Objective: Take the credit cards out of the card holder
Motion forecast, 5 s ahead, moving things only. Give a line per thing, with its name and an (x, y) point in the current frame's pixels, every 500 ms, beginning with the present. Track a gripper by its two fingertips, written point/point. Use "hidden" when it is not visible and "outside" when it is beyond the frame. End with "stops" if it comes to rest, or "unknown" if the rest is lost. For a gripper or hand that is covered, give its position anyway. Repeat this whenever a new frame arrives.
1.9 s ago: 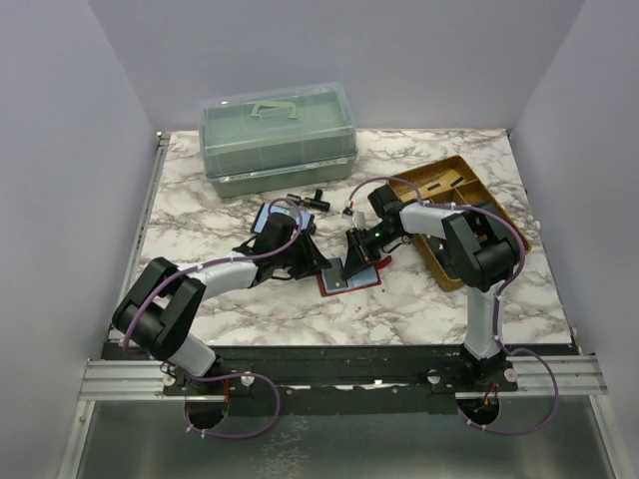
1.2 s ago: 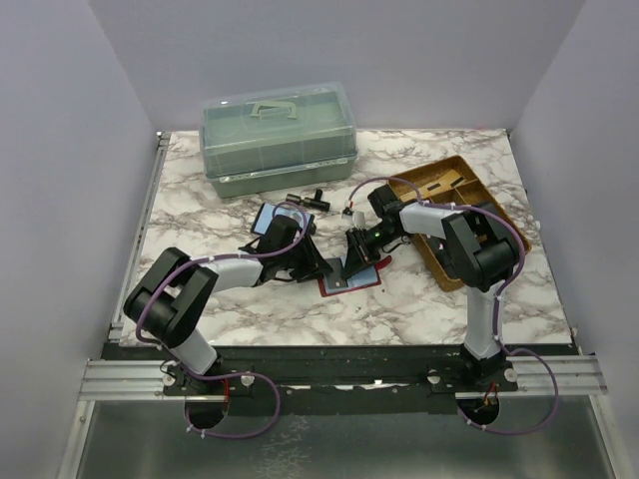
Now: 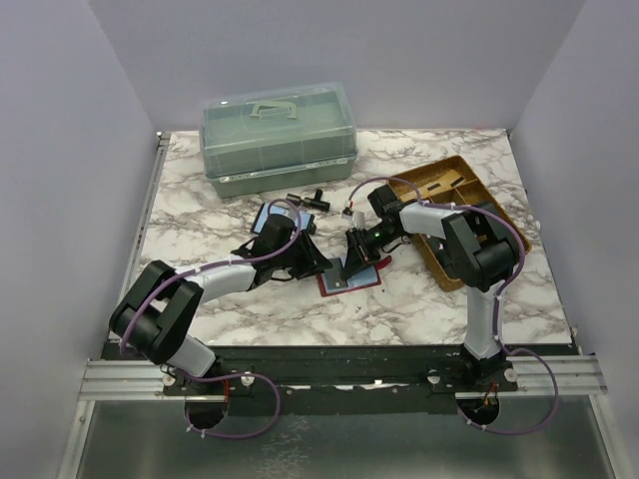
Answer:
left gripper: (332, 265)/(324, 271) (332, 272)/(323, 277) (332, 272)/(324, 277) (333, 269)/(325, 275) (334, 266)/(326, 272) (335, 267)/(327, 273) (339, 265)/(332, 270) stops

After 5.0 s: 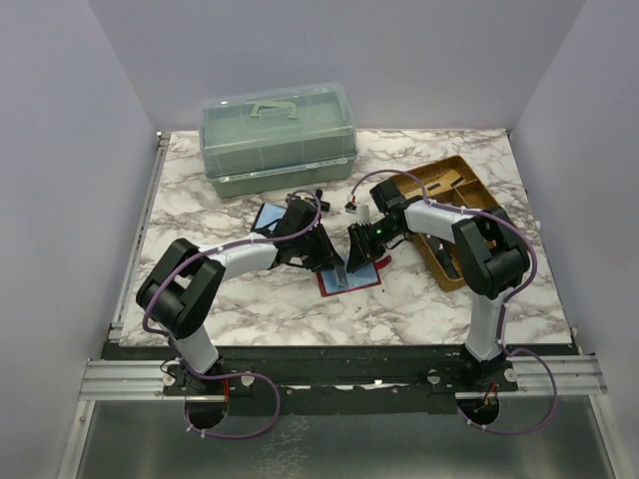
left gripper: (343, 264)/(334, 268) (339, 267)/(334, 269) (338, 267)/(334, 269) (343, 268)/(332, 273) (341, 268)/(332, 273) (339, 267)/(332, 272) (337, 266)/(332, 270) (339, 275)/(330, 282) (338, 269)/(334, 272) (338, 274)/(334, 277) (340, 277)/(336, 279)

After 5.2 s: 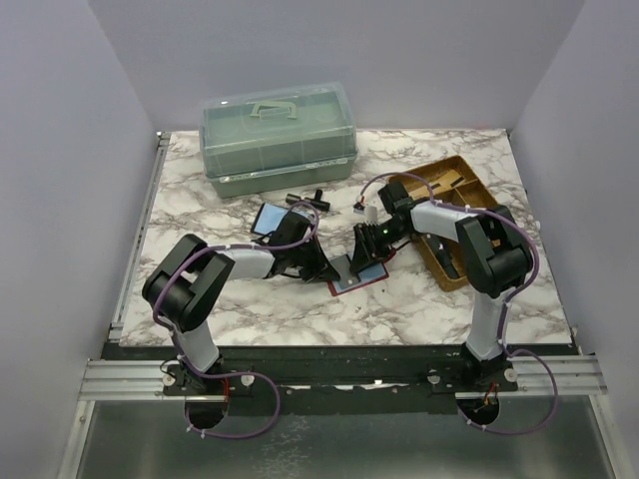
red card holder with blue sleeves: (355, 272) (355, 272) (355, 272) (361, 268) (368, 261) (364, 255) (362, 251) (362, 249) (361, 248) (361, 246) (351, 247)
black credit card: (344, 271) (347, 271) (349, 270) (355, 266) (361, 259) (357, 253) (356, 249) (356, 247) (357, 246) (357, 245) (367, 239)
left gripper: (340, 277)/(336, 279) (343, 277)/(339, 279) (341, 279)/(337, 281) (335, 280)/(331, 282) (331, 278)/(325, 282) (337, 267)/(326, 279) (343, 258)/(336, 269) (343, 258)/(338, 268) (345, 258)/(339, 266) (348, 252)/(344, 256) (338, 252)/(334, 256)
right gripper: (350, 270)/(356, 272) (353, 269)/(357, 272) (356, 268)/(359, 271) (363, 265)/(366, 267) (369, 259)/(372, 262) (366, 252)/(369, 256) (364, 249)/(367, 252) (364, 247)/(367, 250) (366, 245)/(369, 249) (366, 245)/(369, 249) (375, 240)/(378, 243)

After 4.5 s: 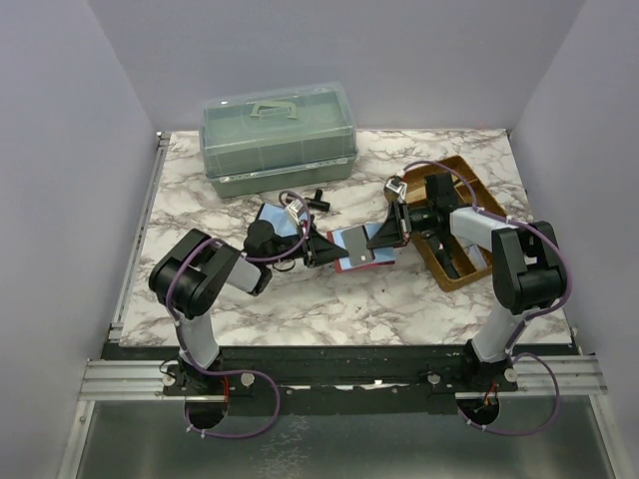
red card holder with blue sleeves: (361, 246) (351, 247) (340, 249) (340, 250) (339, 255) (339, 263) (344, 266) (349, 258) (345, 252) stops
black credit card: (357, 245) (367, 239) (377, 232) (418, 212) (445, 205) (443, 220) (432, 235) stops
black credit card: hidden hidden (337, 246) (337, 249) (336, 254) (338, 262) (343, 265) (350, 256) hidden hidden hidden
left gripper: (348, 252)/(344, 256) (338, 252)/(334, 256) (328, 252)/(323, 255) (327, 255)/(324, 258) (326, 260)/(323, 263) (329, 267)/(326, 270) (334, 270)/(331, 273) (343, 261)/(340, 264) (340, 253)/(337, 256) stops
right gripper: (366, 245)/(369, 249) (375, 240)/(378, 243) (385, 234)/(386, 237) (427, 215)/(429, 218) (454, 207)/(457, 210) (451, 221)/(456, 225) (445, 224)/(457, 225) (371, 248)/(385, 248) (343, 261)/(357, 258) (335, 264)/(350, 261) (336, 262)/(349, 259)

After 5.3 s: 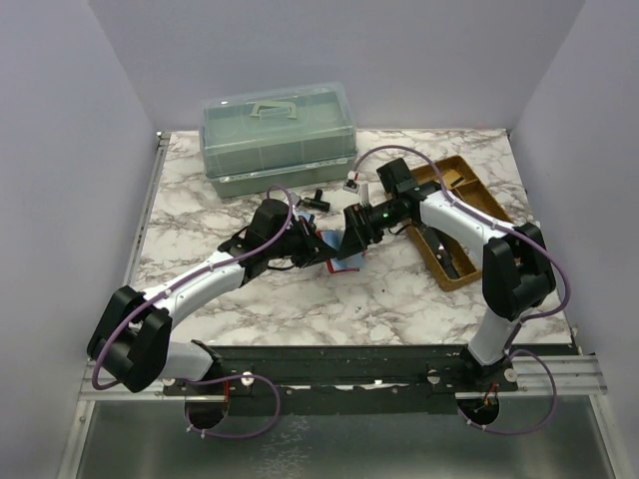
right gripper: (336, 258)/(347, 256) (337, 258)/(346, 256) (339, 258)/(347, 257) (338, 258)/(346, 256) (339, 263)/(351, 260) (340, 263)/(352, 260) (341, 262)/(352, 259) (343, 260)/(350, 259) (345, 257)/(349, 259) stops

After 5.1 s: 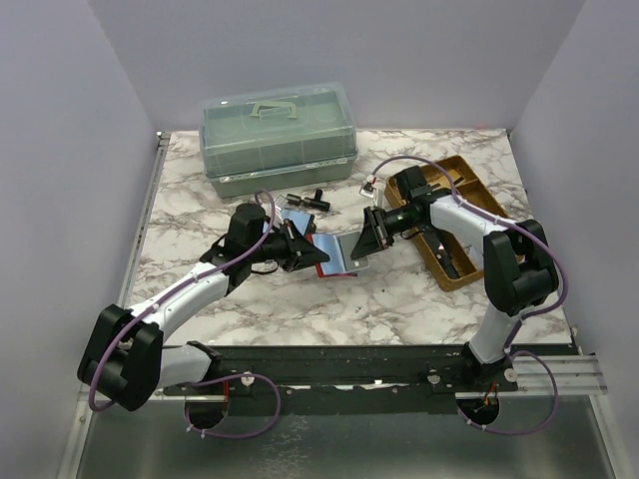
red card holder with blue sleeves: (336, 255) (335, 259) (348, 261) (342, 264) (347, 268) (349, 271) (350, 274) (350, 274) (349, 275) (352, 269) (346, 266)
black credit card: (352, 251) (351, 251) (355, 254) (353, 256) (355, 259) (356, 260) (355, 266) (355, 267) (353, 268) (349, 261) (337, 261)
left gripper: (329, 257)/(326, 260) (324, 260)/(316, 268) (317, 237)/(300, 254) (336, 249)/(323, 263) (340, 253)/(331, 267) (344, 258)/(334, 271) (347, 258)/(338, 270) (348, 261)/(338, 273) (345, 263)/(337, 275) (347, 261)/(343, 268) (338, 260)/(335, 264)
right gripper: (350, 256)/(353, 259) (348, 256)/(351, 259) (352, 259)/(355, 262) (350, 261)/(353, 264) (352, 264)/(355, 267) (353, 265)/(357, 268) (352, 265)/(358, 267) (353, 265)/(359, 267) (355, 269)/(358, 271) (350, 263)/(353, 266) (353, 260)/(356, 263)

